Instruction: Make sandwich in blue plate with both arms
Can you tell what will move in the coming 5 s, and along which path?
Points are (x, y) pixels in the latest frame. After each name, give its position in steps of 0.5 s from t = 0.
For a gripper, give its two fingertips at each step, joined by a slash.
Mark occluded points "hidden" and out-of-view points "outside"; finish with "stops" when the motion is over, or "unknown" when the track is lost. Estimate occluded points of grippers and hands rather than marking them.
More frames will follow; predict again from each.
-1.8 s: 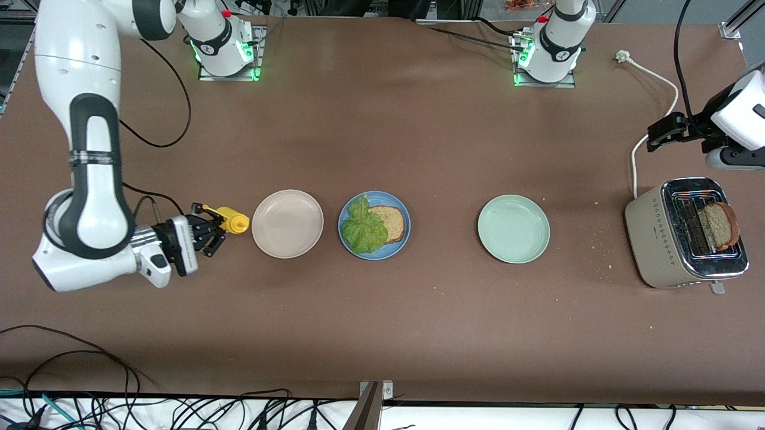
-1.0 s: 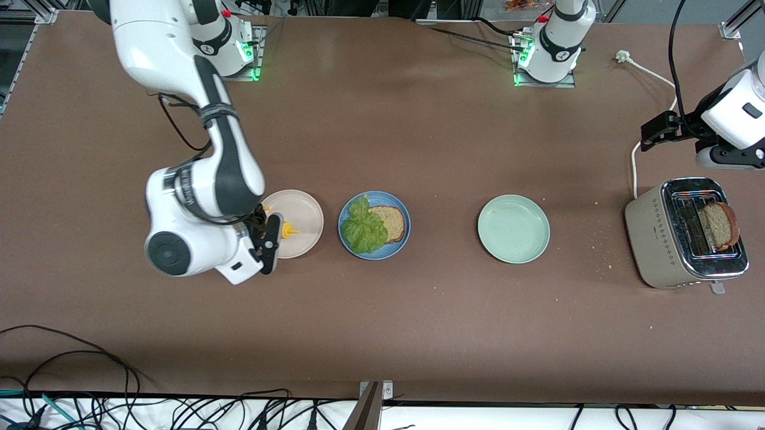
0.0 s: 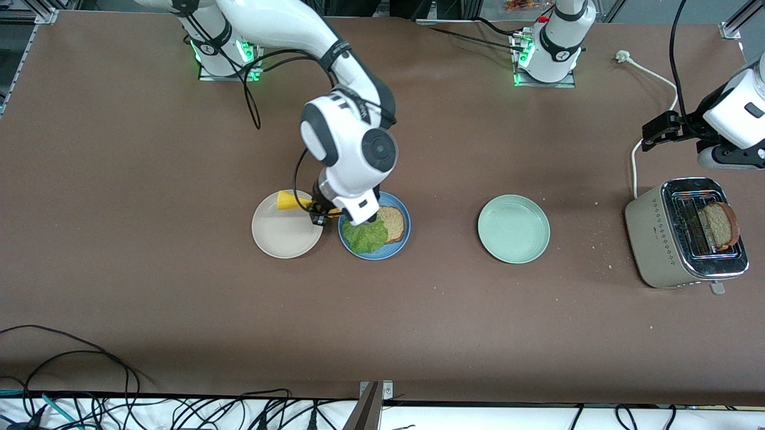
yellow mustard bottle: (298, 202) (299, 201) (287, 206) (256, 221) (206, 217) (199, 213) (203, 214) (206, 214) (210, 215) (215, 213) (219, 213)
toast slice: (718, 226) (718, 226) (718, 226) (718, 226) (718, 226) (719, 226) (719, 226) (724, 226) (734, 214) (735, 198) (668, 205)
robot's left gripper: (645, 146)/(696, 148) (646, 146)/(696, 148) (647, 157)/(697, 158) (687, 192)/(734, 198) (723, 199)/outside (717, 209)/(758, 210) (717, 212)/(744, 213) (731, 216)/(736, 216) (762, 191)/outside outside (700, 185)/(704, 186)
robot's right gripper: (310, 209)/(310, 208) (312, 208)/(312, 207) (300, 213)/(301, 211) (248, 223)/(248, 221) (207, 220)/(207, 219) (208, 215)/(207, 213) (211, 216)/(210, 214) (215, 216)/(215, 214) (217, 216)/(216, 215) (223, 214)/(223, 213) (228, 215)/(227, 214)

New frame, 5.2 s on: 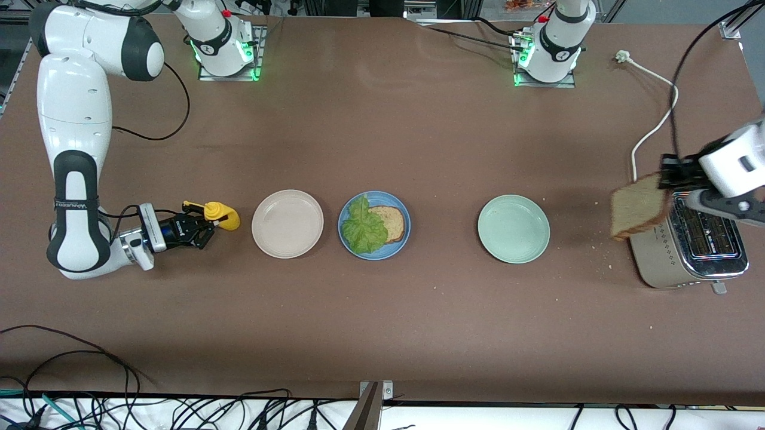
toast slice: (639, 205) (540, 193) (468, 196) (408, 202) (388, 212) (368, 222) (369, 227) stops
robot's left gripper: (660, 184)/(664, 185) (555, 173)/(558, 173) (469, 178)/(471, 178) (415, 186)/(417, 185) (373, 201)/(375, 201) (369, 207)/(372, 207) (375, 219)/(393, 215) (384, 224)/(407, 222) (431, 243)/(452, 239) (506, 227)/(527, 225) (592, 171)/(630, 176)
robot's right gripper: (227, 215)/(227, 214) (227, 216)/(226, 211) (215, 231)/(207, 204) (176, 232)/(169, 204) (131, 229)/(123, 196) (97, 217)/(93, 179) (82, 211)/(79, 169) (81, 211)/(79, 169) (62, 208)/(75, 165) (55, 186)/(89, 154) (54, 157)/(100, 151)

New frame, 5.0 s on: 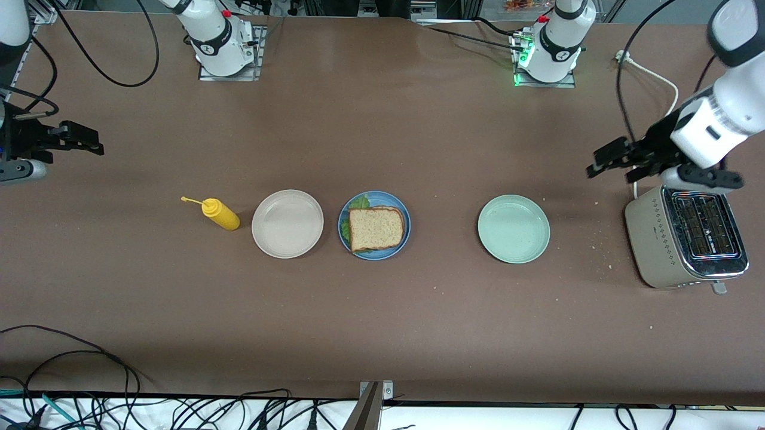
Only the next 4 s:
robot's left gripper: (590, 172)/(627, 178) (639, 142)/(689, 146) (631, 139)/(682, 144) stops
robot's right gripper: (53, 158)/(100, 151) (46, 135)/(92, 143) (47, 129)/(91, 138) (49, 129)/(93, 137) (54, 131)/(98, 139) stops

